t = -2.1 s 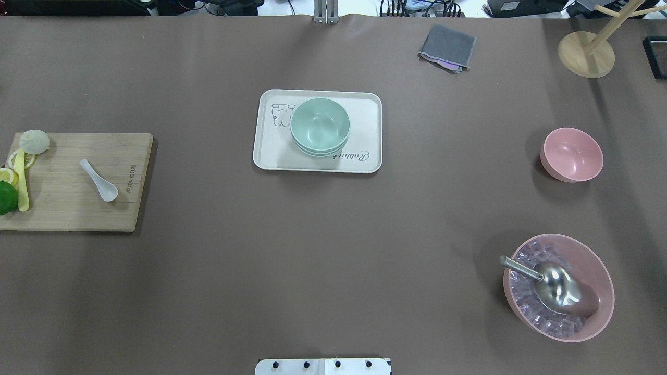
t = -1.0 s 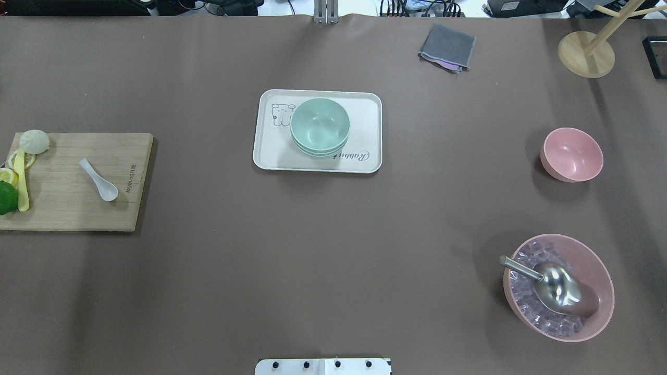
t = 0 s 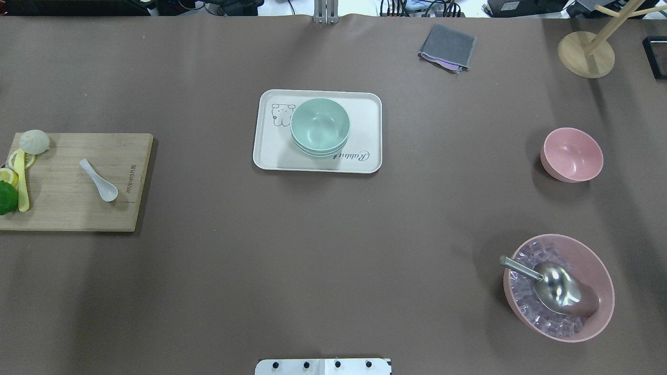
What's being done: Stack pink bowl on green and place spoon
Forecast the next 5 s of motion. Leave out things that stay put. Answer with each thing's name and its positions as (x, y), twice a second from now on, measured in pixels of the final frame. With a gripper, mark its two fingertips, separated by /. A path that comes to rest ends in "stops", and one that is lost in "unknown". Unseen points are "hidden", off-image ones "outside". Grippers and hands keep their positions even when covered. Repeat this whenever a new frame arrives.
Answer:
small pink bowl: (572, 155) (572, 155) (572, 155) (572, 155) (572, 155) (537, 129) (497, 99) (439, 98) (379, 99) (328, 100) (320, 103)
robot's left gripper: outside outside outside/(1, 135) outside/(30, 137) outside/(35, 140) (6, 158)/(48, 153) (43, 165)/(79, 156) (69, 166)/(100, 153) (83, 175)/(106, 164) stops
robot's right gripper: outside (649, 131)/outside (595, 134)/(631, 127) (579, 141)/(611, 137) (582, 146)/(599, 144) (576, 140)/(578, 139) (525, 108)/(527, 109) (460, 93)/(462, 94) (392, 103)/(394, 104) (357, 118)/(359, 119) (349, 120)/(351, 122)

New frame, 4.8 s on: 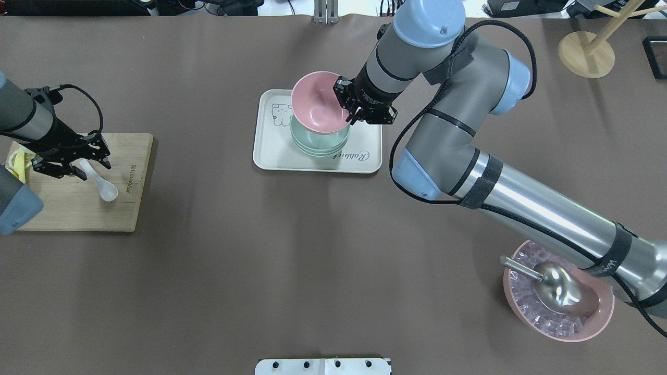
small pink bowl: (321, 102) (317, 106) (318, 112) (319, 118) stops
white ceramic spoon: (101, 182) (101, 182) (105, 182) (109, 182) (124, 178) (204, 148) (274, 123) (305, 114) (323, 117) (316, 118) (316, 118)
robot's left gripper: (86, 176)/(108, 166) (85, 176)/(108, 166) (86, 177)/(106, 168) (97, 173)/(100, 171) (112, 164)/(115, 163) (190, 127)/(192, 126) (270, 111)/(273, 109) (299, 93)/(301, 92) (309, 99)/(312, 97) (266, 107)/(292, 89) (109, 120)/(148, 114)
robot's right gripper: (350, 120)/(352, 121) (346, 123)/(348, 124) (337, 120)/(350, 128) (334, 98)/(367, 119) (352, 82)/(387, 106) (460, 74)/(496, 94) (556, 92)/(592, 102) (598, 115)/(637, 113) (599, 113)/(639, 110) (597, 111)/(638, 108) (603, 110)/(644, 106)

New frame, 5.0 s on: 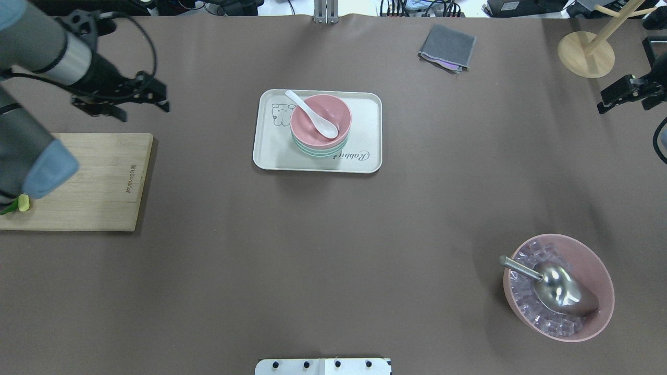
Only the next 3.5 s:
robot's left gripper: (127, 117)/(166, 109) outside outside outside outside outside outside outside
robot's right gripper: (601, 110)/(643, 106) (624, 115)/(661, 110) (645, 122)/outside outside outside outside stops

